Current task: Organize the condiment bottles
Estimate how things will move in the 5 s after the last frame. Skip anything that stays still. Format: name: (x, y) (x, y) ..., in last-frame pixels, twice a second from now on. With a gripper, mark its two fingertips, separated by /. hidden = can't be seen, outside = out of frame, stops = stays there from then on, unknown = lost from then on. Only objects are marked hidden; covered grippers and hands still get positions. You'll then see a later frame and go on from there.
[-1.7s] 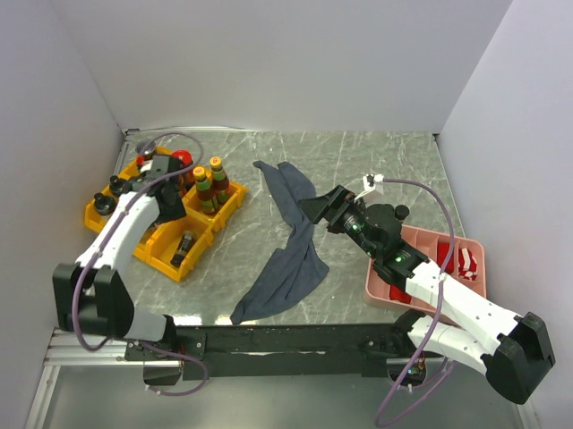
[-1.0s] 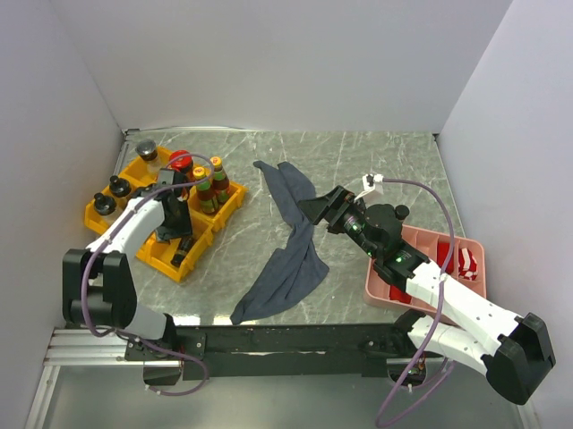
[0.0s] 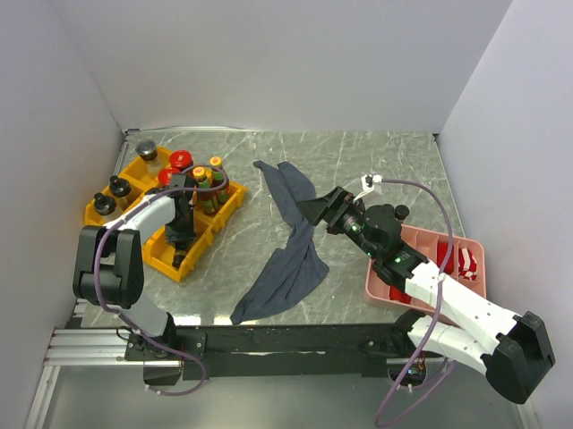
black-capped spice jar: (184, 248) (179, 241) (182, 226) (201, 232) (221, 238) (227, 240) (235, 195) (241, 152) (234, 150) (225, 157) (216, 164)
robot's left gripper: (179, 246)/(186, 246) (179, 235)/(181, 235) (181, 217)/(186, 216) (212, 222)/(217, 222) (230, 229)/(235, 230) (228, 229)/(237, 231) (203, 188)/(229, 188) (209, 161)/(230, 168) (224, 152)/(242, 161) (214, 148)/(225, 152) (216, 150)/(227, 153)
robot's right gripper: (299, 202)/(317, 208) (298, 204)/(318, 208) (278, 200)/(295, 194) (235, 211)/(249, 203) (230, 224)/(240, 216) (232, 223)/(235, 221) (250, 177)/(250, 182) (263, 139)/(258, 147) (250, 147)/(244, 155) (248, 150)/(243, 158) (252, 146)/(239, 164)

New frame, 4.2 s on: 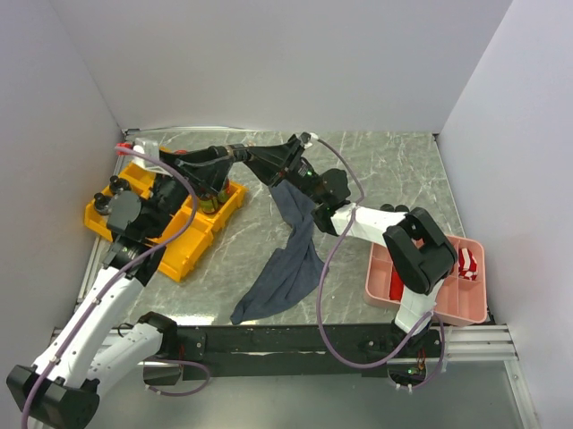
black-capped spice jar: (230, 153) (221, 160) (212, 167) hidden hidden hidden hidden hidden (190, 227) stops
robot's left gripper: (215, 149)/(232, 155) (215, 149)/(225, 153) (207, 152)/(219, 153) (178, 190)/(193, 185) (172, 209)/(185, 203) (175, 211)/(187, 204) (172, 215)/(192, 204) (166, 186)/(196, 173) (195, 187)/(225, 188) (197, 197)/(226, 201) (196, 197)/(225, 202)
robot's right gripper: (248, 149)/(242, 157) (248, 150)/(243, 158) (257, 167)/(247, 186) (290, 190)/(297, 191) (310, 198)/(327, 195) (318, 197)/(337, 194) (324, 195)/(344, 194) (330, 180)/(358, 190) (378, 188)/(399, 201) (381, 201)/(399, 213) (379, 205)/(396, 216)

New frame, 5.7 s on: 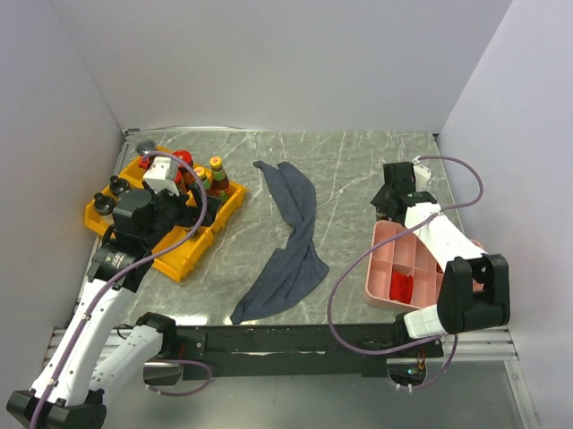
black-capped spice jar: (386, 214) (383, 219) (380, 224) hidden hidden hidden hidden hidden hidden (246, 233) (244, 235)
robot's left gripper: (189, 195)/(219, 199) (189, 196)/(219, 199) (189, 196)/(219, 199) (193, 197)/(222, 202) (196, 196)/(224, 203) (196, 196)/(224, 203) (195, 195)/(223, 202) (188, 194)/(217, 199) (186, 199)/(214, 197) (174, 208)/(202, 196) (170, 213)/(197, 199)
robot's right gripper: (379, 203)/(389, 210) (380, 211)/(393, 220) (374, 189)/(393, 191) (364, 214)/(378, 197) (364, 229)/(372, 209) (369, 232)/(376, 214) (370, 230)/(375, 217) (337, 203)/(344, 190) (273, 216)/(280, 202) (238, 236)/(245, 224) (234, 241)/(247, 224)

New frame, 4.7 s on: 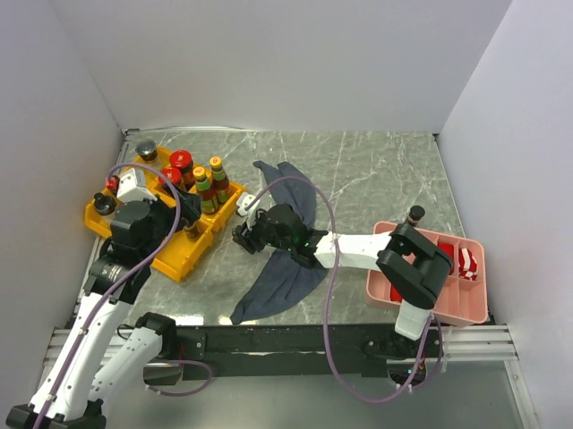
black-capped spice jar: (243, 235) (244, 235) (244, 235) hidden hidden hidden (167, 232) (174, 232) stops
robot's left gripper: (172, 209)/(199, 196) (169, 213)/(197, 199) (195, 209)/(223, 203) (231, 226)/(255, 227) (233, 230)/(245, 229) (207, 203)/(220, 197) (157, 229)/(166, 218) (162, 232)/(170, 222) (164, 235)/(177, 221) (155, 229)/(176, 206) (172, 197)/(201, 185)
robot's right gripper: (234, 238)/(242, 226) (232, 244)/(250, 220) (272, 201)/(303, 187) (329, 194)/(361, 196) (328, 196)/(359, 198) (328, 197)/(360, 199) (329, 198)/(361, 200) (329, 198)/(361, 200) (329, 199)/(361, 200) (331, 197)/(362, 200) (378, 183)/(407, 199)

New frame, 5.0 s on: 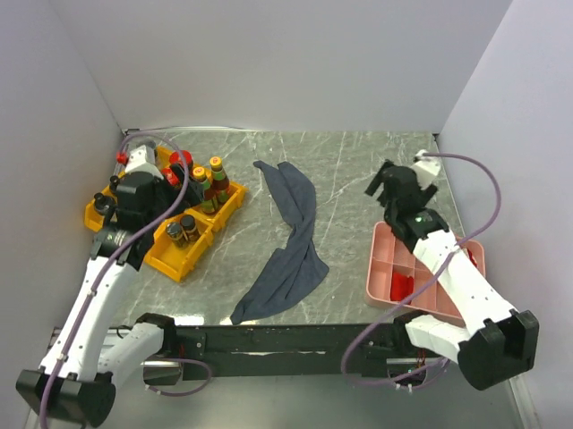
black-capped spice jar: hidden (413, 218) (413, 218) hidden (316, 189) (246, 232) (233, 238) stops
robot's left gripper: (172, 197)/(201, 185) (186, 203)/(215, 198) (187, 203)/(215, 198) (177, 202)/(207, 195) (138, 200)/(170, 187) (123, 205)/(154, 189) (120, 206)/(151, 188) (118, 207)/(149, 188) (130, 201)/(159, 181) (185, 208)/(214, 201) (220, 228)/(244, 228)
robot's right gripper: (378, 183)/(407, 199) (415, 197)/(435, 212) (408, 205)/(425, 215) (402, 206)/(415, 212) (311, 181)/(326, 181) (237, 223)/(251, 218) (224, 233)/(238, 228) (222, 237)/(243, 230) (234, 223)/(265, 213) (311, 197)/(343, 198) (323, 204)/(354, 204)

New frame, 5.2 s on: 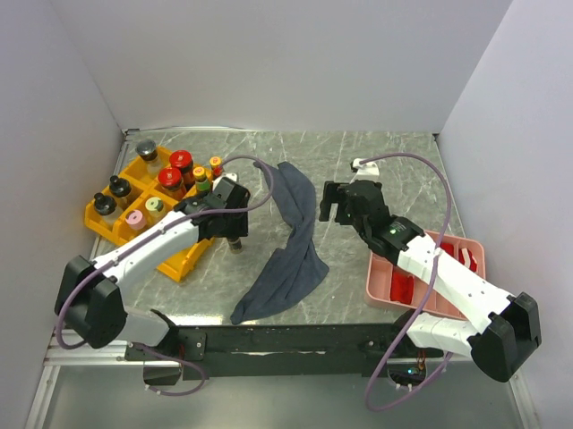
black-capped spice jar: (234, 239) (231, 239) hidden (164, 239) (167, 243) (171, 247) stops
robot's left gripper: (219, 230)/(241, 230) (224, 233)/(237, 233) (212, 211)/(226, 206) (161, 230)/(171, 218) (155, 248)/(165, 236) (160, 254)/(168, 242) (161, 255)/(171, 240) (150, 250)/(164, 227) (174, 185)/(200, 168) (226, 193)/(244, 198) (233, 194)/(248, 204)

